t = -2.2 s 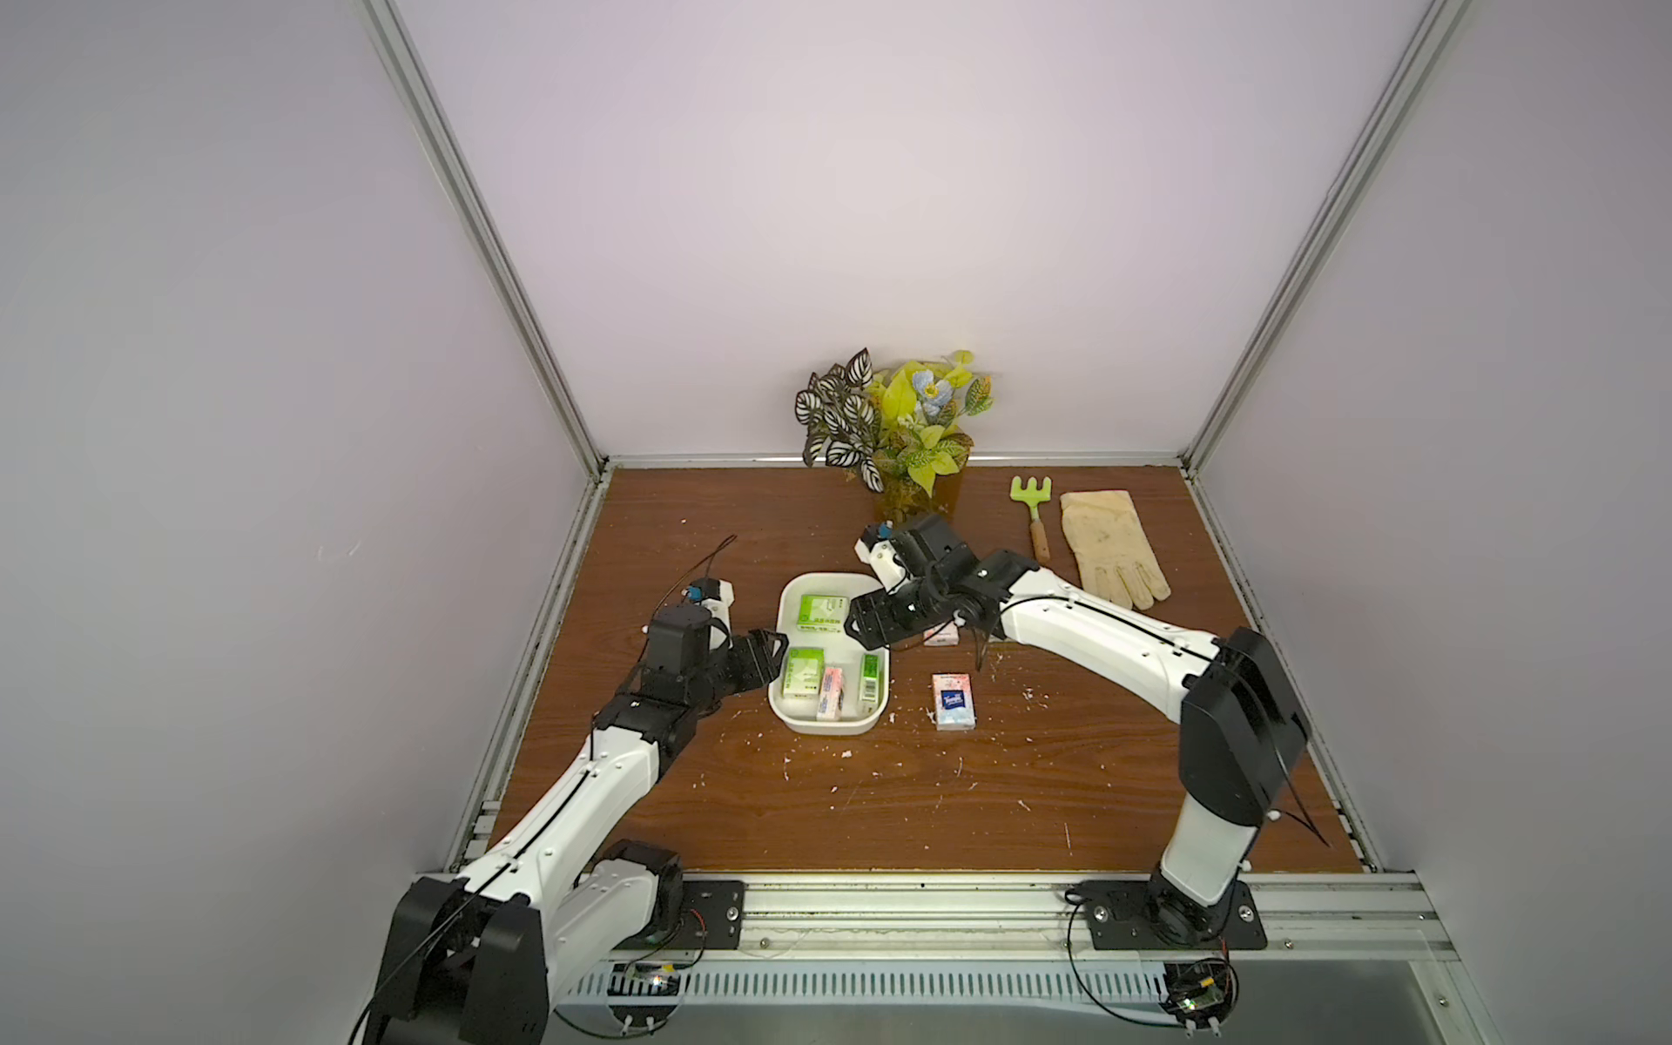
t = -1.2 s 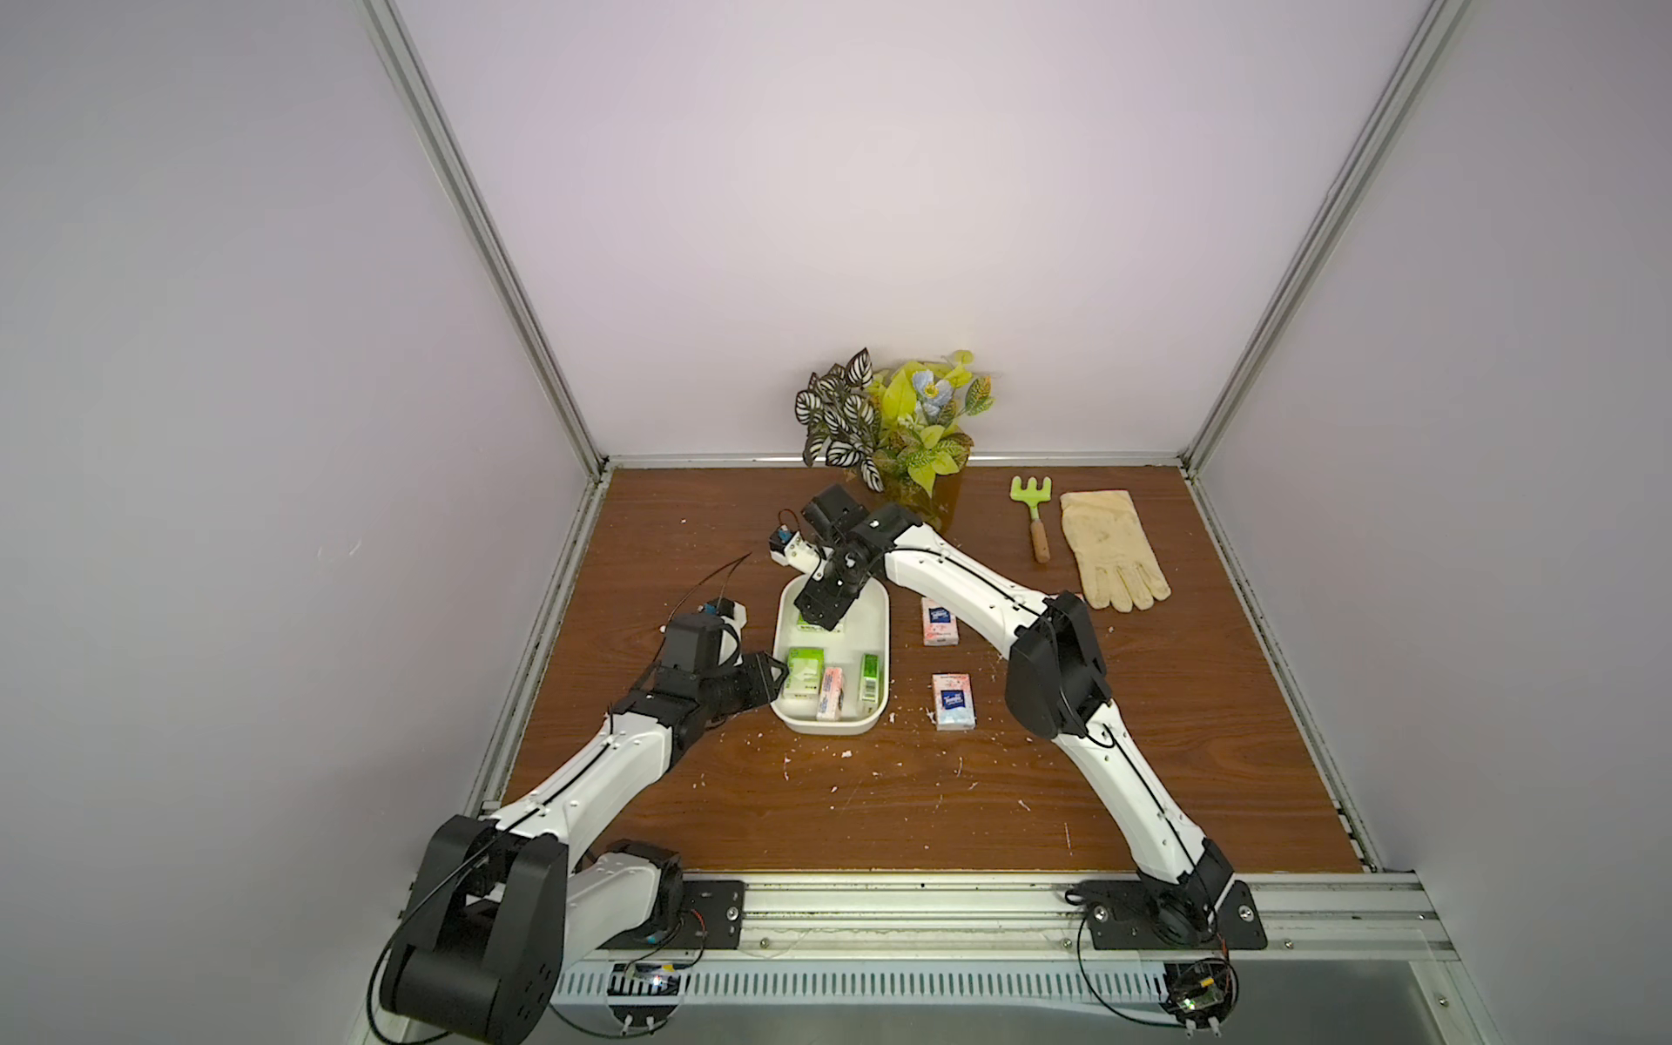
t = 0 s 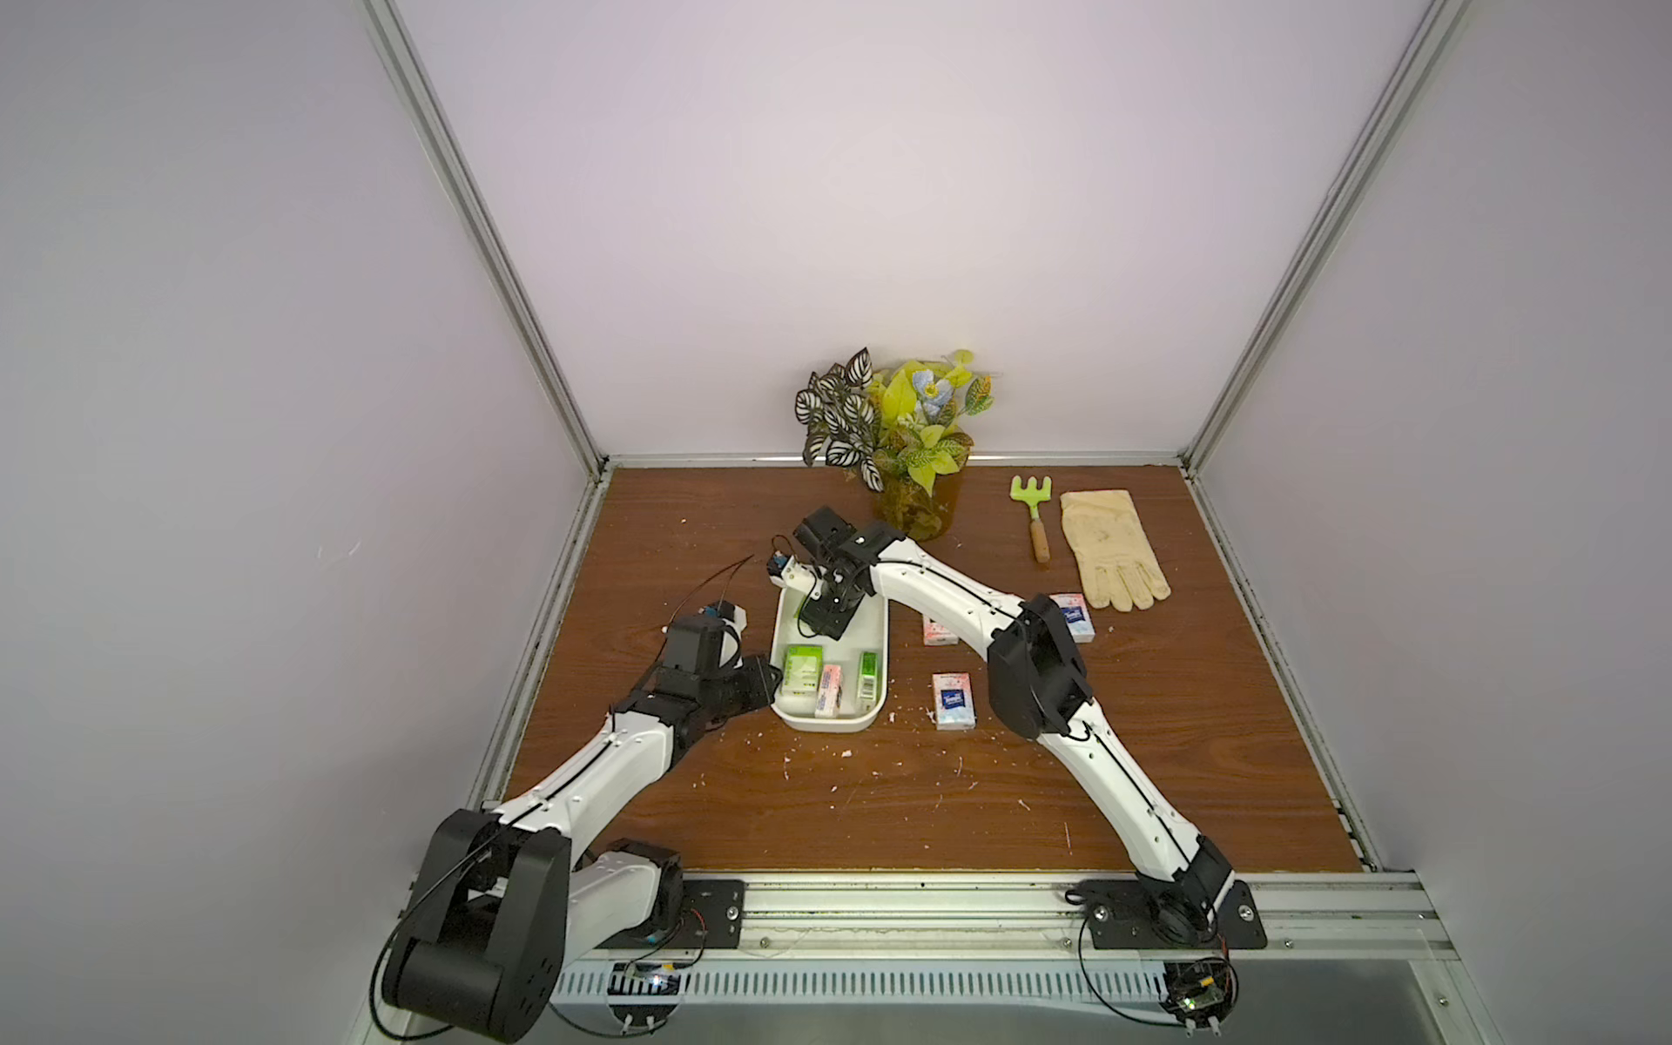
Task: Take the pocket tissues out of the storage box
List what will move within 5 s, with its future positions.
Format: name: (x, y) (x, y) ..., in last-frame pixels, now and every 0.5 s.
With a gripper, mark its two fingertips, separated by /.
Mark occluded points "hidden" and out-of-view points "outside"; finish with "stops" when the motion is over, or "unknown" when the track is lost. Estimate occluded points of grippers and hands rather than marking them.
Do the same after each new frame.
green tissue pack: (820, 614) (820, 611) (841, 572) (909, 608) (995, 671) hidden hidden hidden (1016, 703) stops
robot's left gripper: (778, 677)/(783, 675) (777, 677)/(784, 674) (764, 651)/(792, 643) (736, 613)/(789, 600) (735, 605)/(788, 591) (736, 605)/(788, 590) (737, 608)/(789, 593) (737, 610)/(790, 595) (739, 611)/(791, 595) (745, 638)/(796, 622) (768, 675)/(803, 662)
robot's right gripper: (815, 628)/(830, 601) (815, 619)/(829, 595) (828, 583)/(850, 563) (908, 617)/(937, 606) (983, 678)/(1014, 677) (1005, 699)/(1036, 700) (999, 706)/(1030, 706) (992, 708)/(1034, 707) (978, 664)/(1032, 661) (962, 604)/(1019, 601) (885, 594)/(939, 586)

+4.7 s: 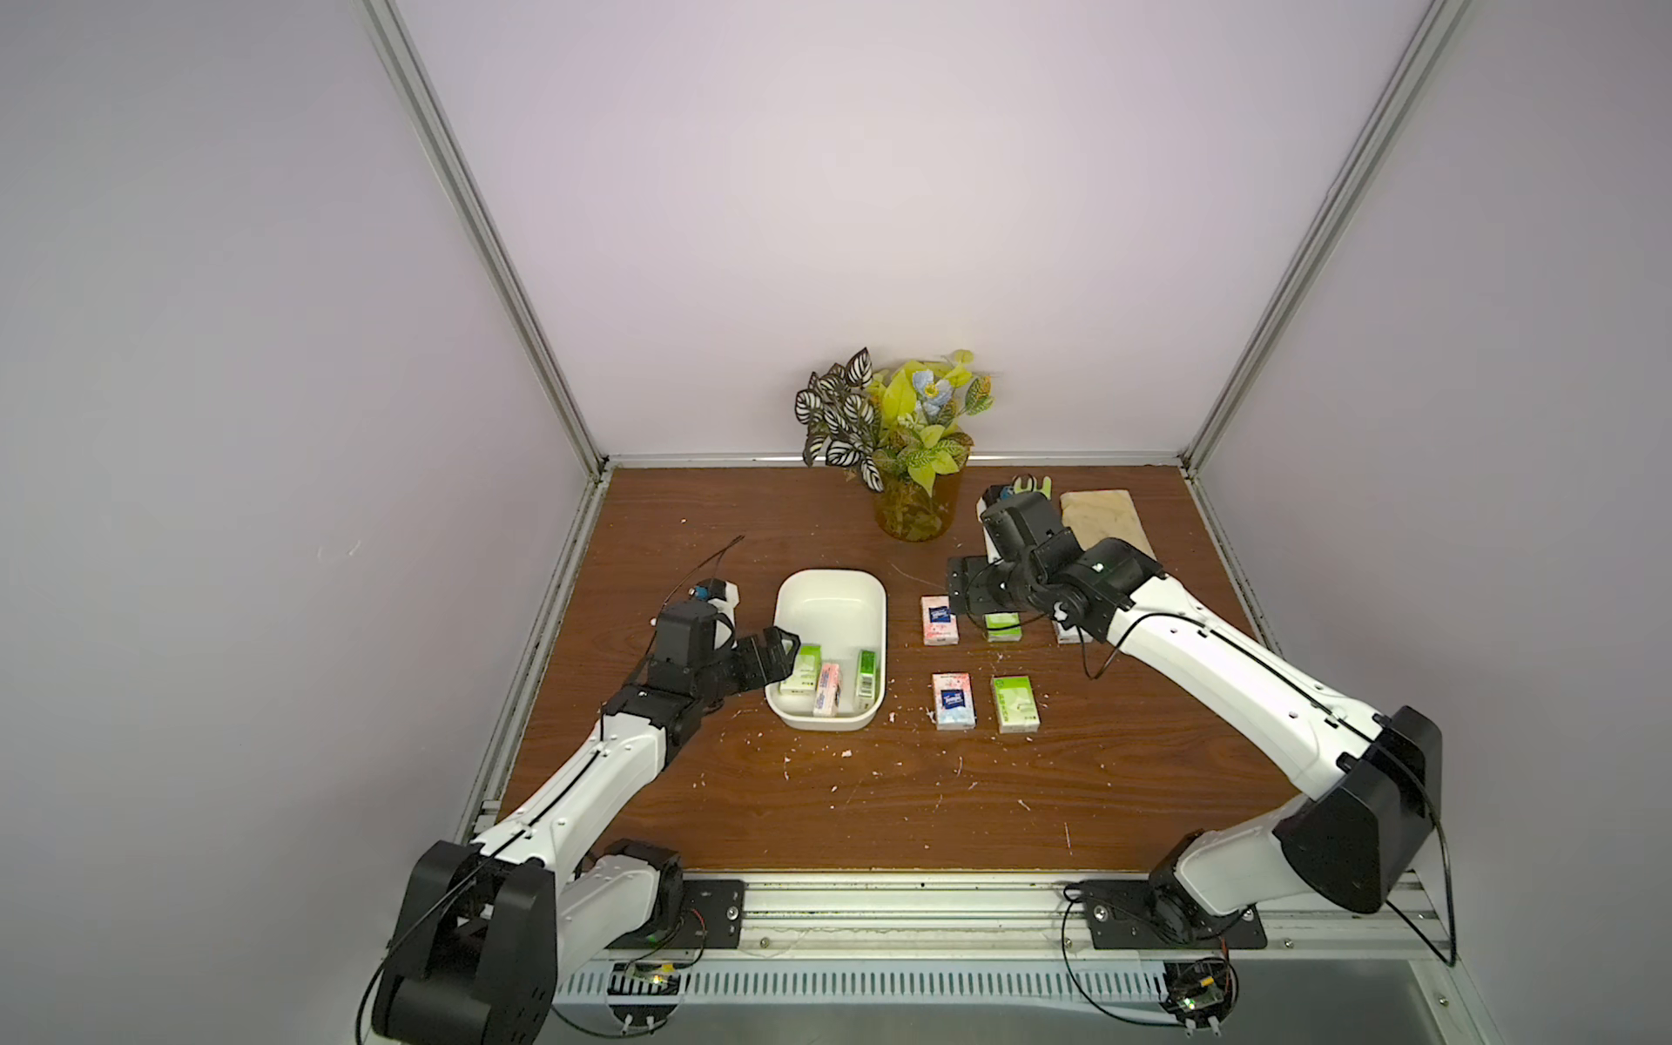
pink tissue pack: (828, 687) (828, 687) (829, 688) (830, 689) (831, 690) (829, 677) (846, 653) (918, 630) (1022, 633) (1079, 658) (1082, 682)
robot's left gripper: (753, 656)/(799, 641) (771, 681)/(802, 669) (772, 687)/(789, 680) (776, 686)/(784, 683) (777, 686)/(784, 683) (775, 688)/(785, 684) (759, 649)/(784, 640) (724, 618)/(770, 601) stops
robot's right gripper: (946, 582)/(1003, 578) (840, 623)/(890, 611) (810, 676)/(849, 663) (811, 697)/(848, 684) (814, 697)/(841, 687) (826, 691)/(840, 686) (830, 653)/(843, 648) (908, 613)/(921, 611) (1025, 626)/(1037, 625) (1069, 647)/(1081, 647) (1075, 673)/(1086, 677)

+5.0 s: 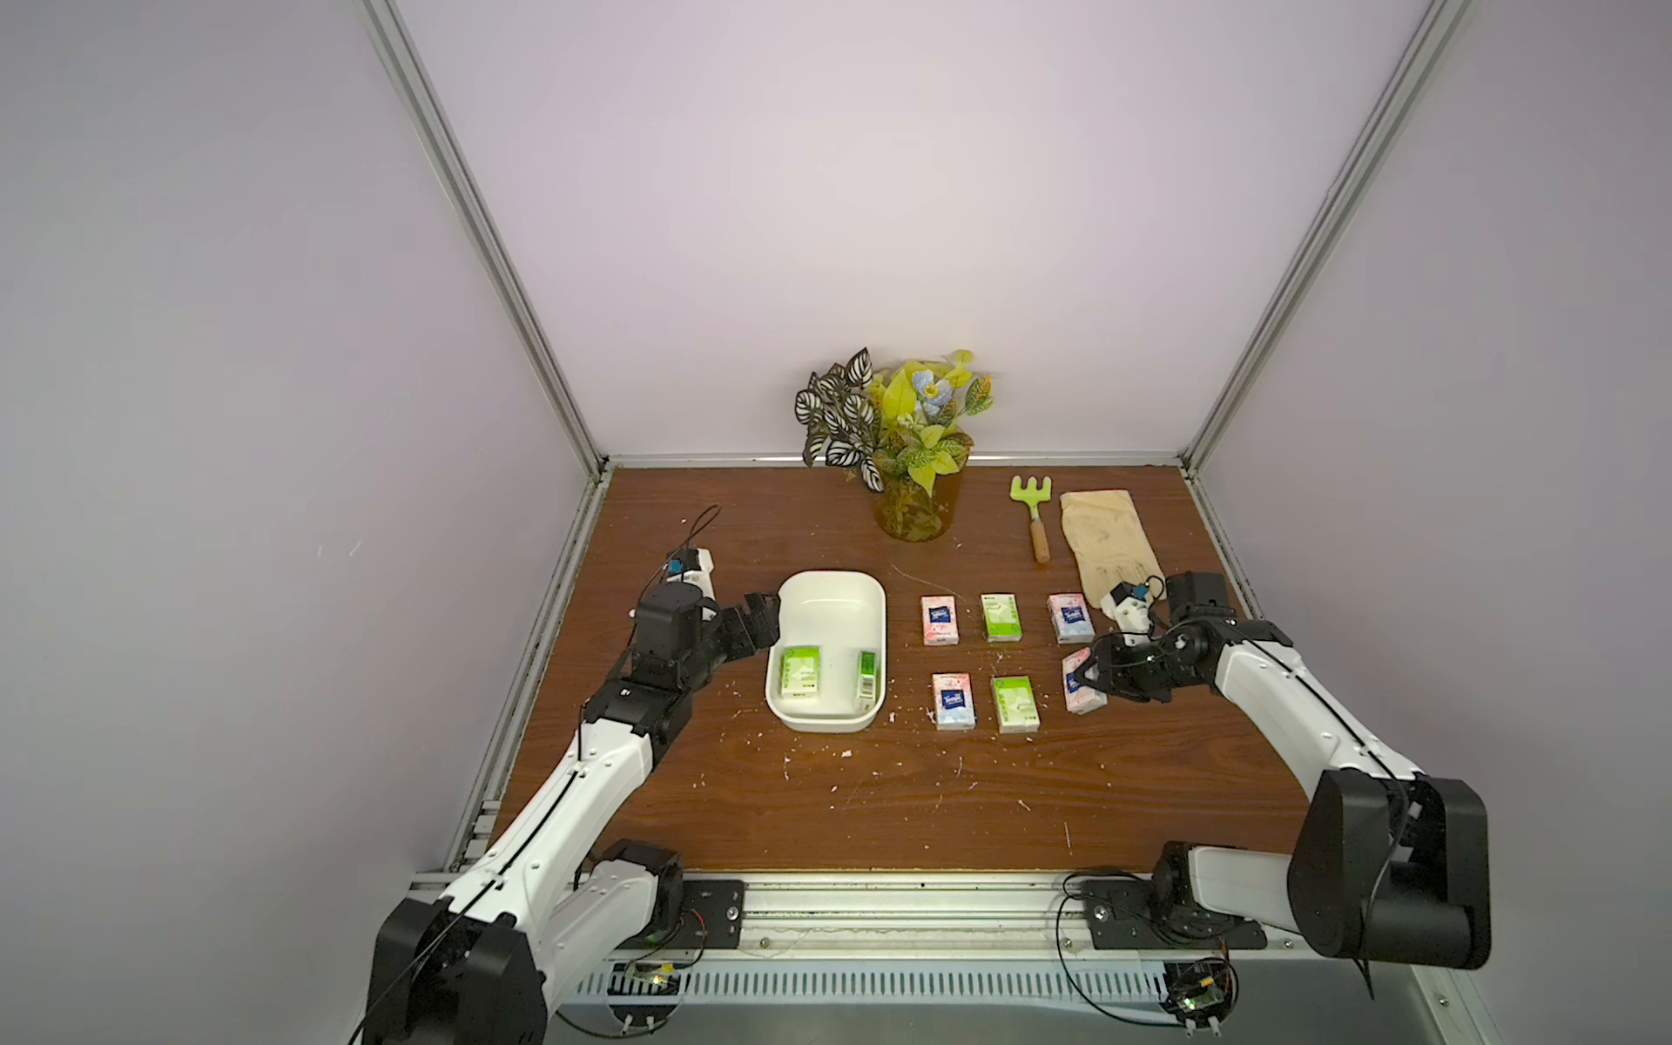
robot's left gripper: (727, 613)/(778, 597) (735, 606)/(787, 591) (734, 604)/(787, 591) (734, 604)/(787, 591) (734, 604)/(787, 591) (737, 614)/(788, 602) (743, 650)/(788, 640) (759, 666)/(795, 658) (768, 665)/(792, 660) stops
robot's right gripper: (1075, 673)/(1086, 677) (1084, 677)/(1094, 681) (1079, 689)/(1091, 695) (1078, 683)/(1103, 694) (1096, 645)/(1136, 659) (991, 584)/(1033, 584) (841, 617)/(882, 613) (816, 646)/(855, 638) (832, 665)/(873, 655) (841, 685)/(883, 674) (804, 679)/(845, 668)

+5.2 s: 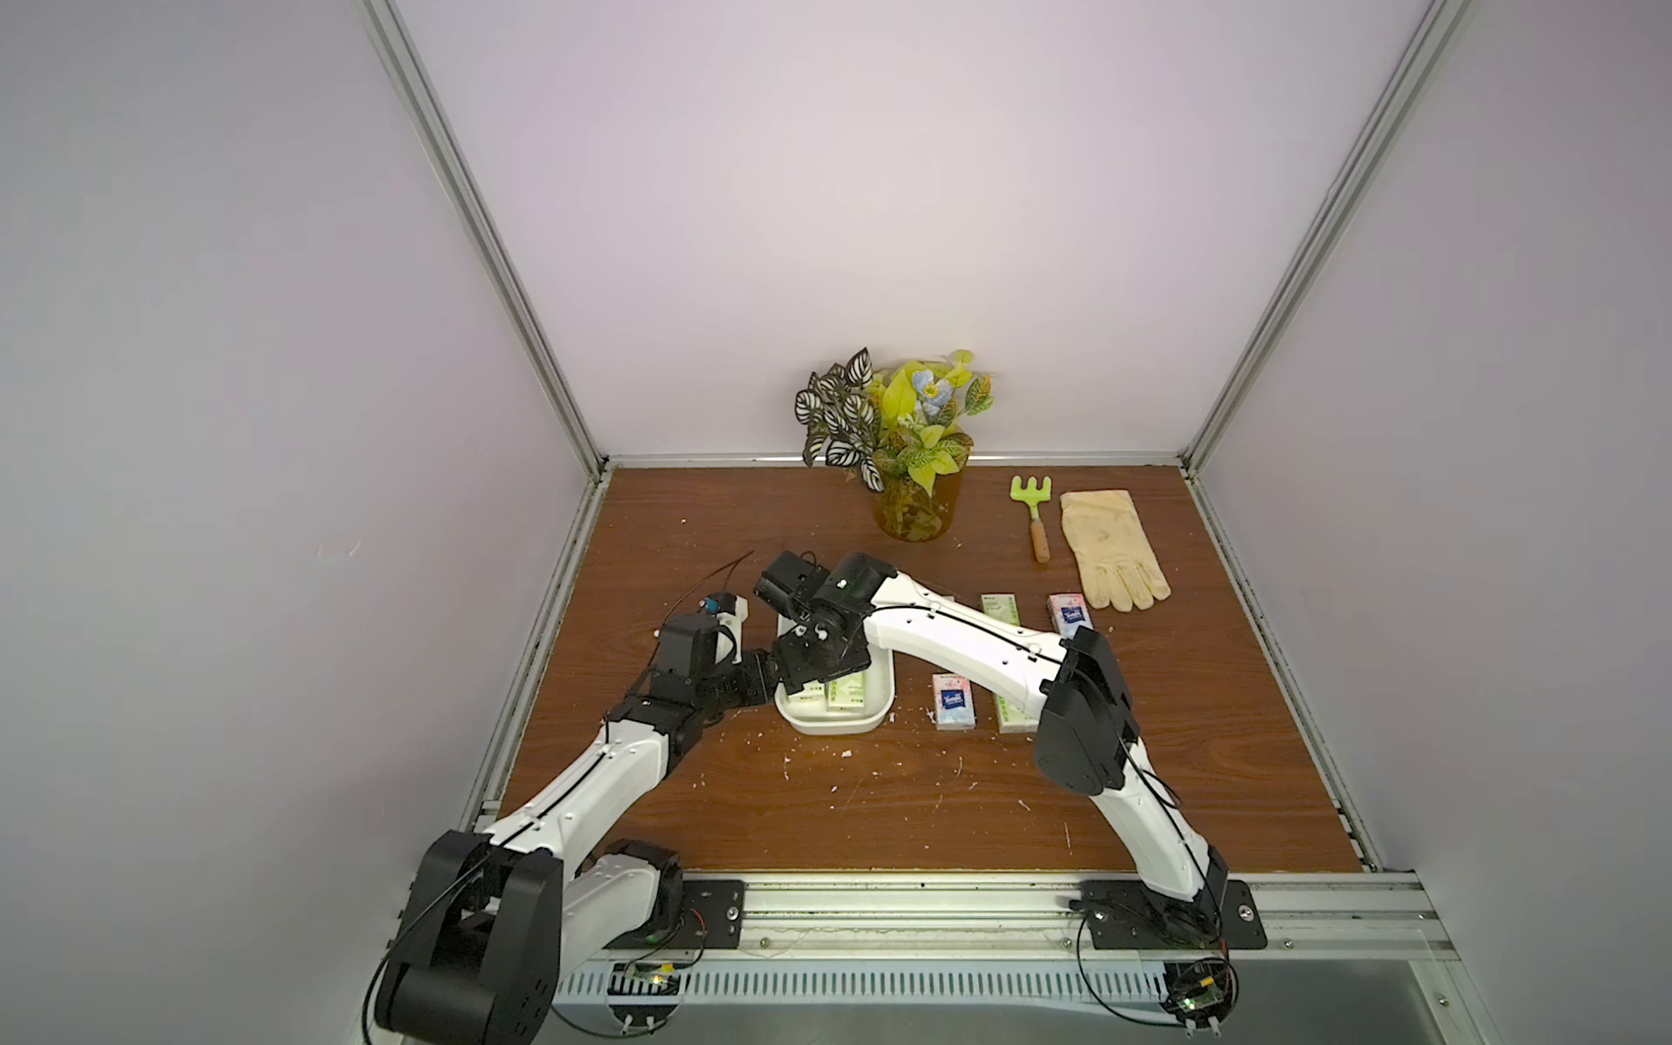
green tissue pack: (846, 684) (847, 684) (849, 684) (850, 684) (851, 684) (858, 682) (865, 682) (865, 675) (885, 663) (955, 734) (966, 774)
robot's right gripper: (794, 675)/(836, 661) (834, 689)/(880, 675) (826, 690)/(871, 678) (831, 690)/(872, 680) (836, 690)/(878, 680) (837, 692)/(875, 682) (848, 686)/(884, 676) (849, 684)/(880, 675) (858, 652)/(893, 647) (945, 746)/(981, 745) (943, 774)/(979, 773)

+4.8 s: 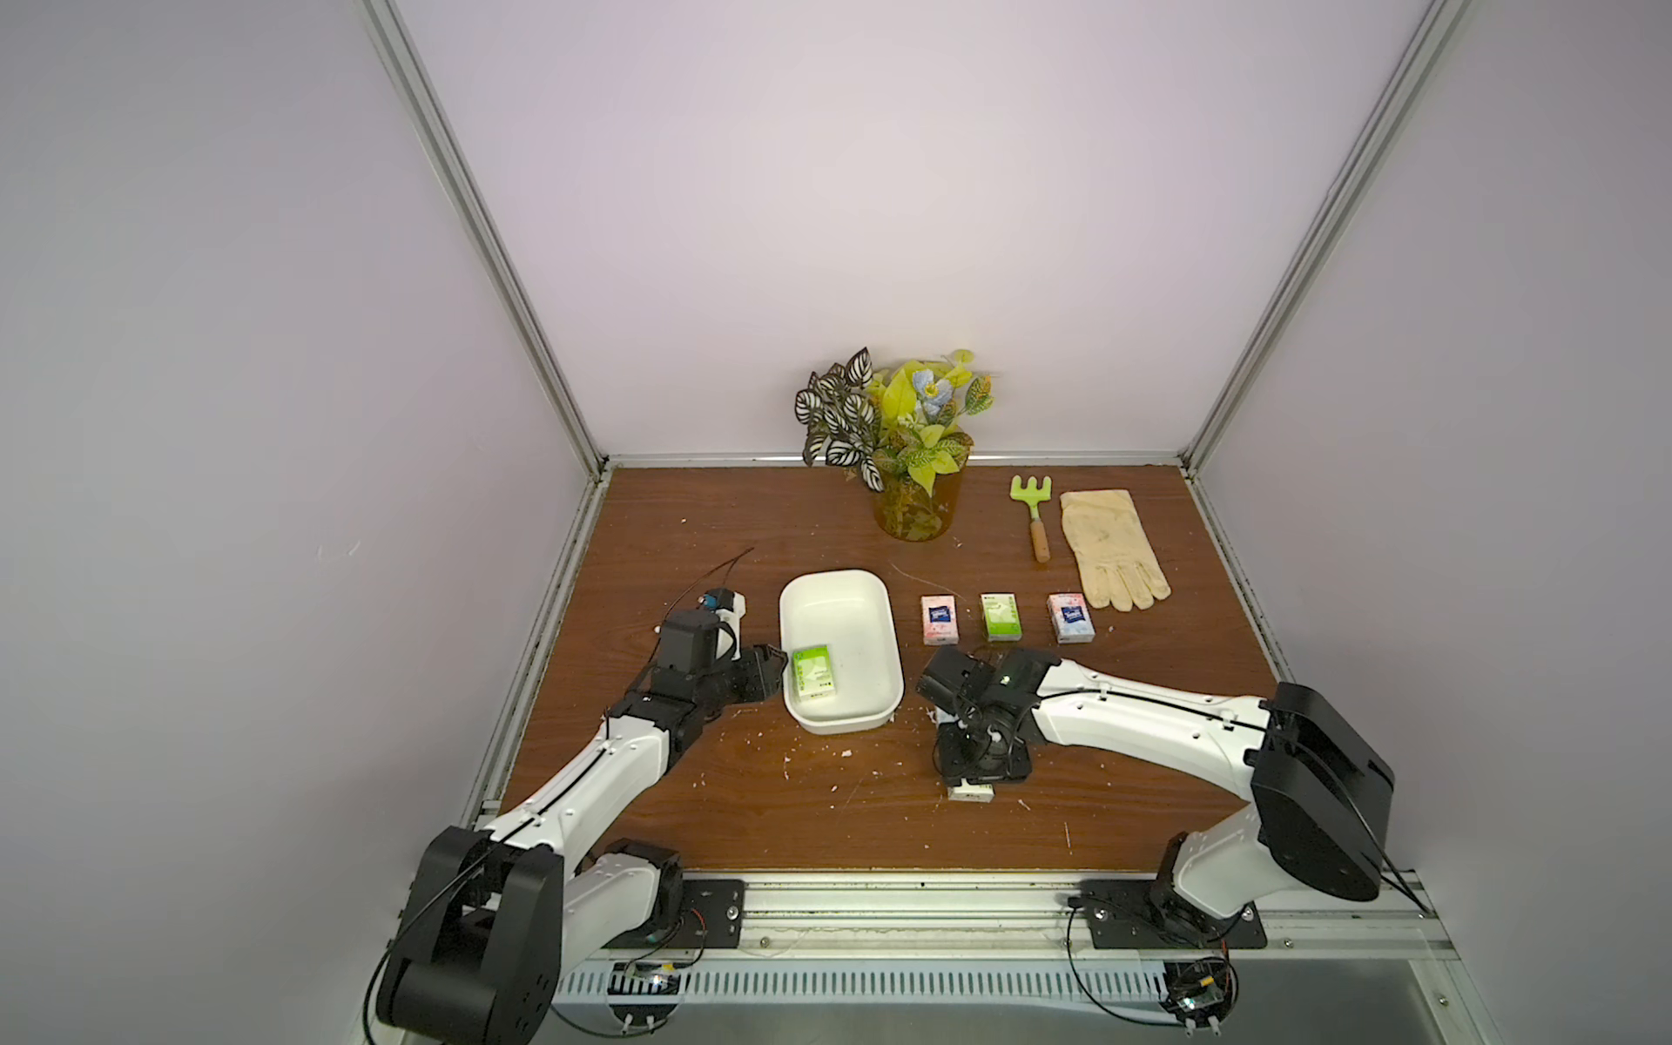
green tissue pack: (812, 674) (812, 674) (812, 674) (812, 674) (812, 674) hidden hidden hidden hidden (912, 645) (972, 666)
robot's left gripper: (762, 663)/(788, 658) (760, 665)/(786, 660) (759, 665)/(788, 660) (751, 654)/(784, 647) (752, 676)/(769, 670) (752, 684)/(768, 678) (752, 685)/(768, 679) (752, 685)/(769, 679) (749, 648)/(773, 641) (781, 617)/(808, 612) (787, 634)/(816, 631)
robot's right gripper: (950, 775)/(986, 774) (943, 781)/(979, 780) (924, 758)/(979, 755) (836, 669)/(891, 661) (801, 677)/(848, 662) (793, 692)/(839, 675) (810, 692)/(853, 674) (802, 682)/(842, 662) (811, 671)/(842, 656) (856, 641)/(892, 629) (960, 681)/(999, 678)

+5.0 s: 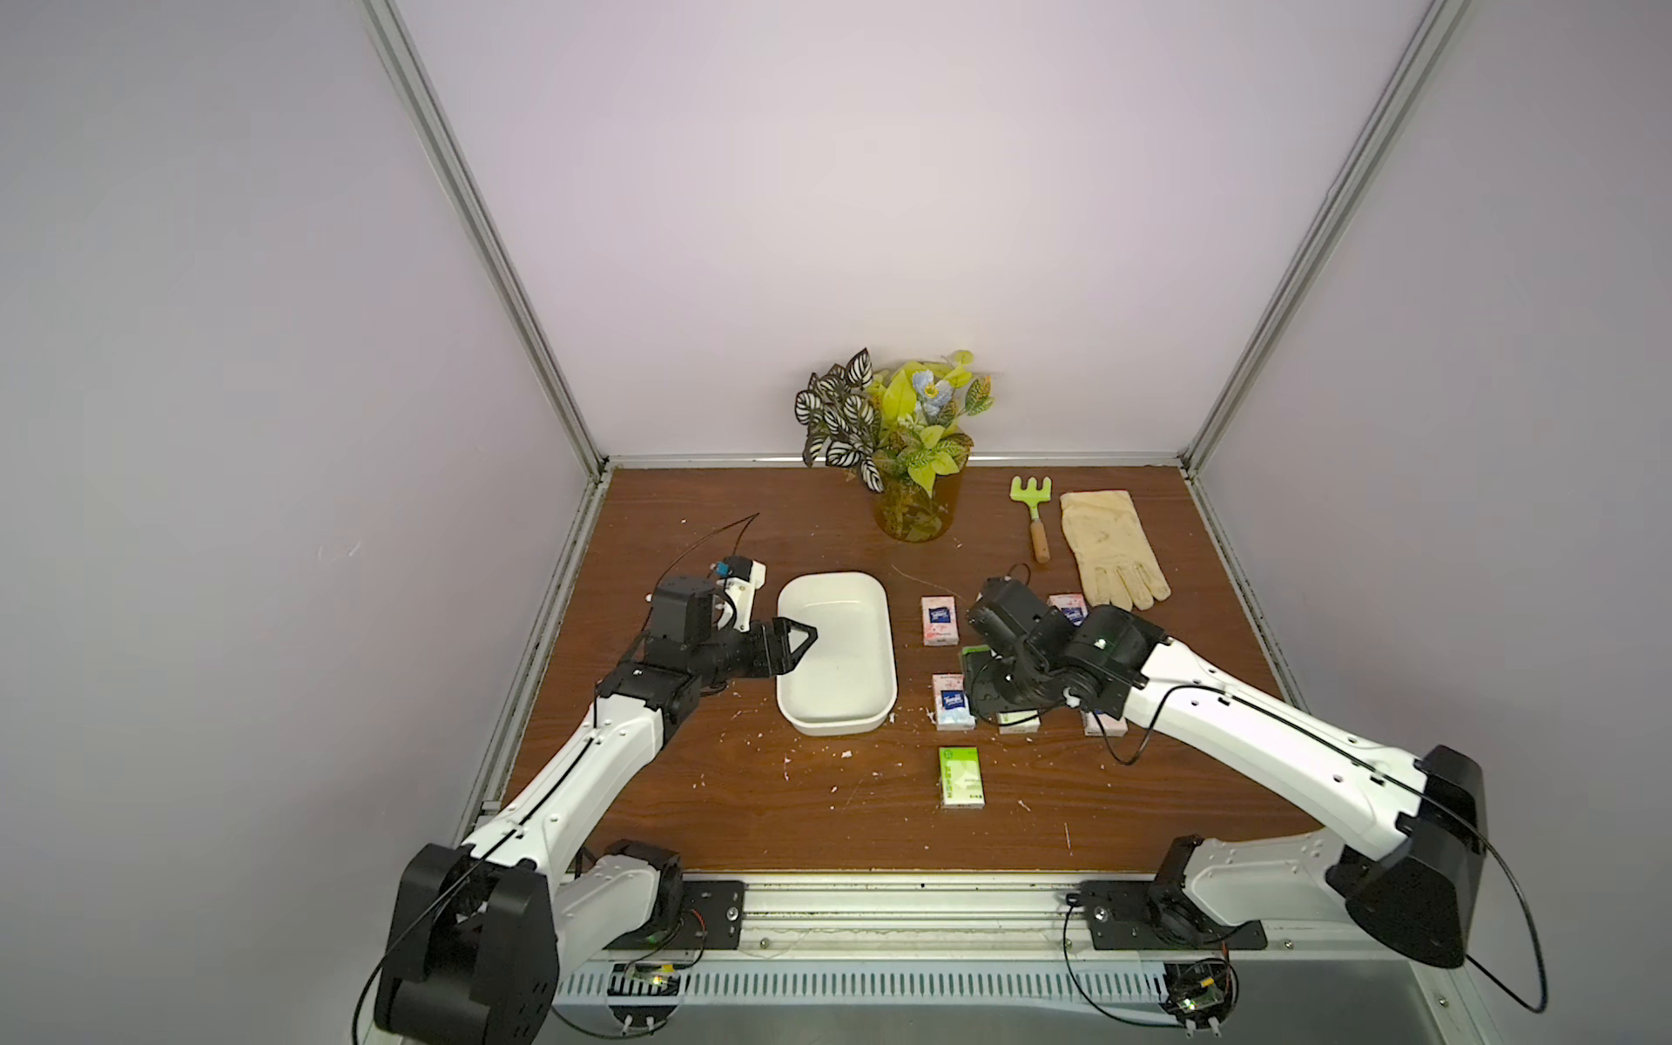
green tissue pack: (980, 669) hidden hidden hidden (1032, 779) stops
robot's left gripper: (787, 636)/(816, 633) (782, 650)/(810, 646) (785, 659)/(808, 654) (784, 659)/(806, 654) (783, 658)/(806, 654) (767, 615)/(806, 610) (711, 555)/(770, 548) (634, 567)/(703, 546) (617, 582)/(685, 557) (609, 613)/(674, 586) (614, 633)/(680, 613)
robot's right gripper: (967, 683)/(1006, 681) (1028, 745)/(1067, 747) (1024, 782)/(1061, 785) (1014, 788)/(1050, 790) (1006, 785)/(1055, 787) (1005, 644)/(1073, 648) (1078, 543)/(1149, 548) (1133, 600)/(1201, 619) (1115, 605)/(1179, 619) stops

